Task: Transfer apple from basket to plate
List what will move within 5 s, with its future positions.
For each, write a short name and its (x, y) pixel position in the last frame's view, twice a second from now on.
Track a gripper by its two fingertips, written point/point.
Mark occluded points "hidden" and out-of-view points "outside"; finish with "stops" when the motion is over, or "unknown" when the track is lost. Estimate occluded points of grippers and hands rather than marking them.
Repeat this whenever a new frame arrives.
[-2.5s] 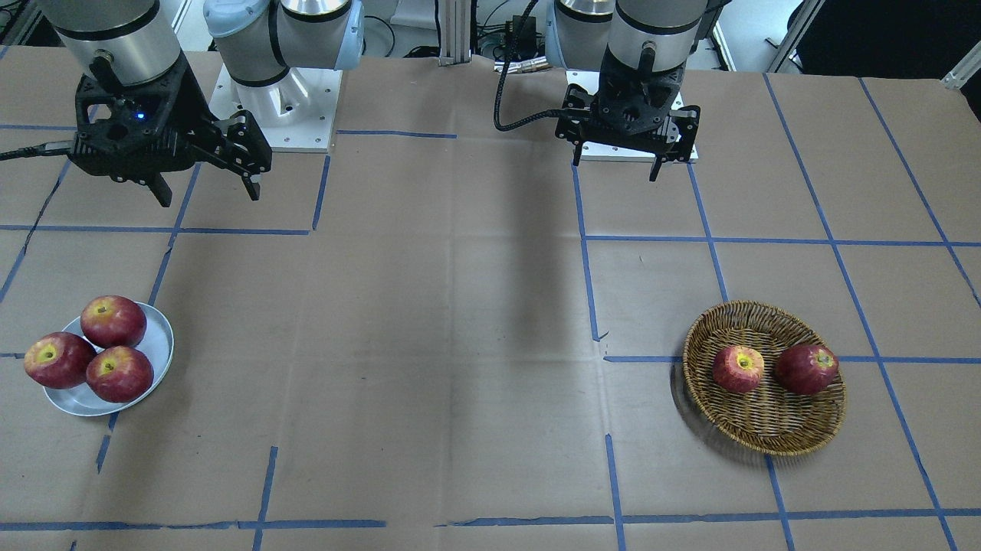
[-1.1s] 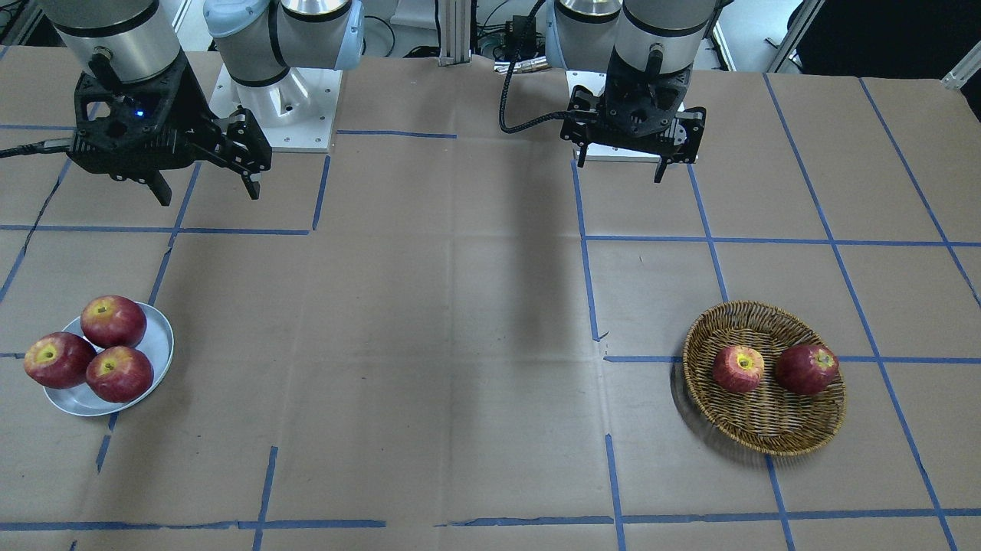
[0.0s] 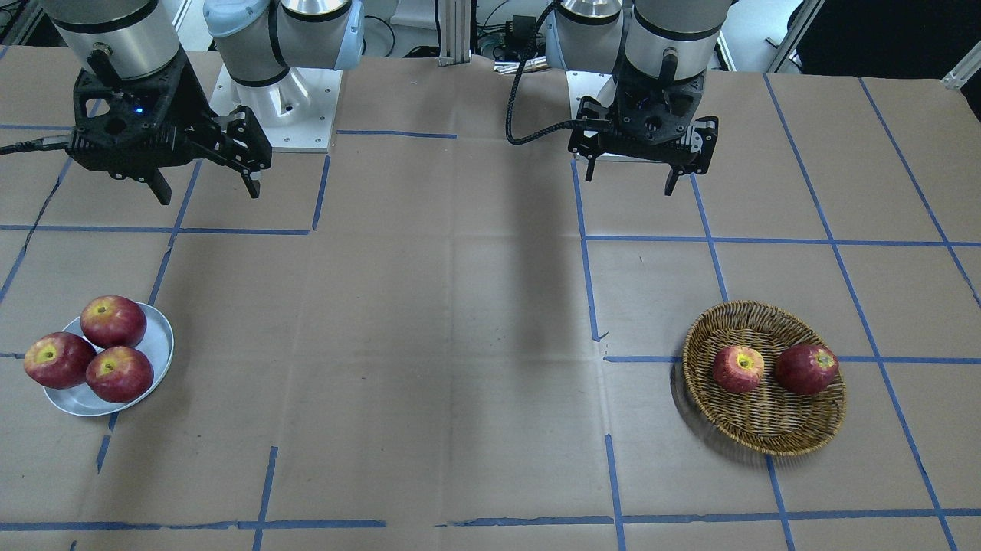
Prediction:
robot's left gripper: (675, 202)/(604, 190) (740, 265)/(674, 249) (781, 352)/(719, 334) (782, 380)/(723, 364) (760, 382)/(707, 367) (743, 386)/(711, 376) (692, 382)/(656, 373) (550, 358)/(515, 353) (480, 357)/(448, 353) (465, 361)/(433, 357) (465, 363)/(431, 358)

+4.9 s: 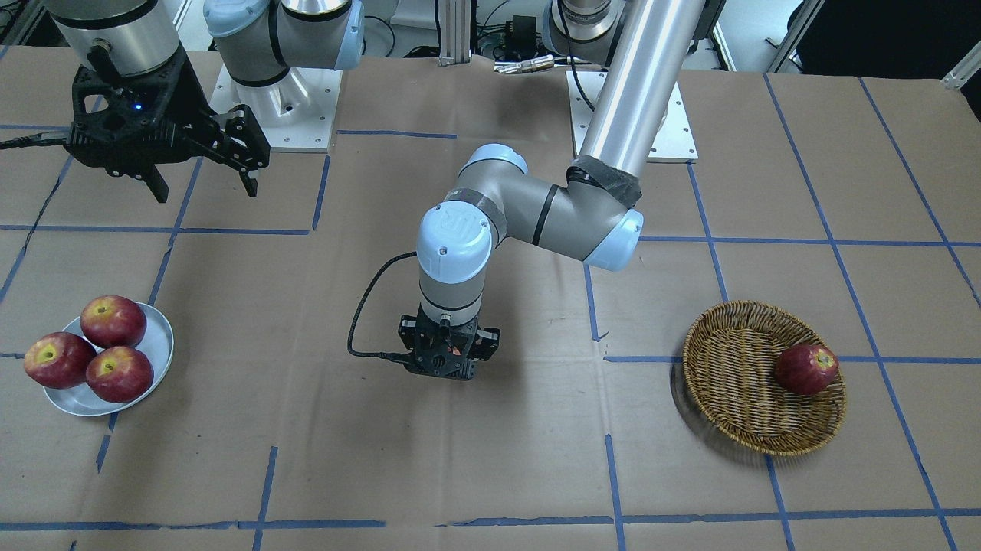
red-yellow apple: hidden hidden (454, 352) (454, 352) (454, 352) (454, 352) (451, 351) (426, 344) (293, 318) (157, 299) (114, 309)
robot's left gripper: (464, 362)/(432, 358) (483, 360)/(426, 351) (611, 329)/(544, 319) (762, 279)/(689, 272) (782, 256)/(708, 250) (760, 224)/(688, 217) (767, 229)/(693, 226) (759, 239)/(687, 240) (785, 220)/(706, 222) (771, 244)/(695, 246) (757, 246)/(683, 247)
robot's right gripper: (252, 192)/(170, 197) (251, 192)/(169, 197) (263, 202)/(182, 204) (369, 265)/(296, 266) (461, 330)/(398, 329) (479, 350)/(423, 349) (478, 357)/(427, 356) (459, 357)/(424, 356) (315, 317)/(273, 315) (151, 296)/(106, 297) (89, 308)/(46, 312)

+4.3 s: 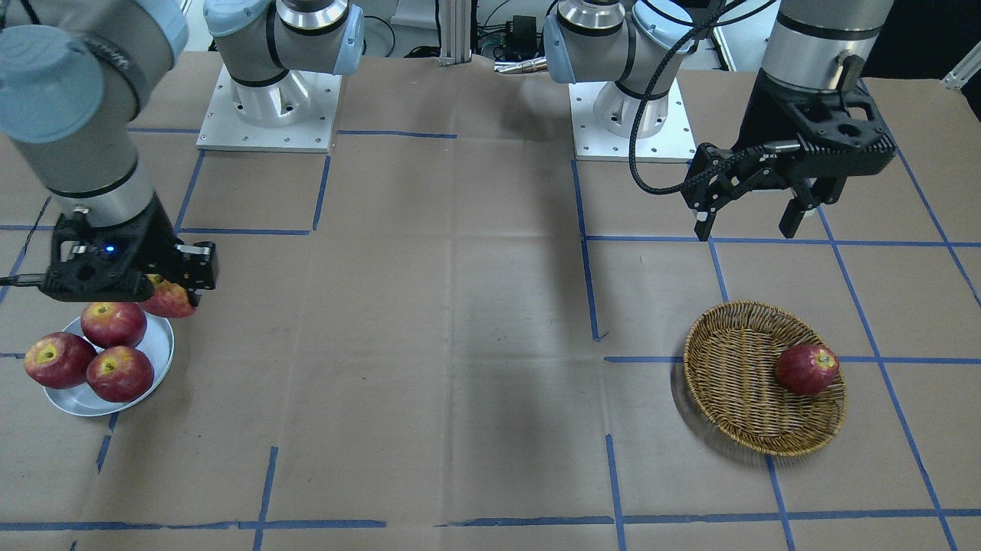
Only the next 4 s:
red-yellow apple: (170, 295) (127, 306) (84, 316) (69, 326) (78, 332) stops
robot's left gripper: (778, 236)/(701, 239) (761, 245)/(686, 246) (755, 247)/(681, 248) (753, 246)/(679, 247) (708, 217)/(639, 215) (672, 193)/(605, 187) (666, 191)/(599, 183) stops
robot's right gripper: (192, 300)/(146, 300) (97, 301)/(52, 305) (91, 326)/(49, 331) (99, 336)/(58, 341) (107, 331)/(42, 338) (93, 307)/(14, 315) (173, 244)/(94, 250) (266, 213)/(189, 220) (267, 205)/(188, 211)

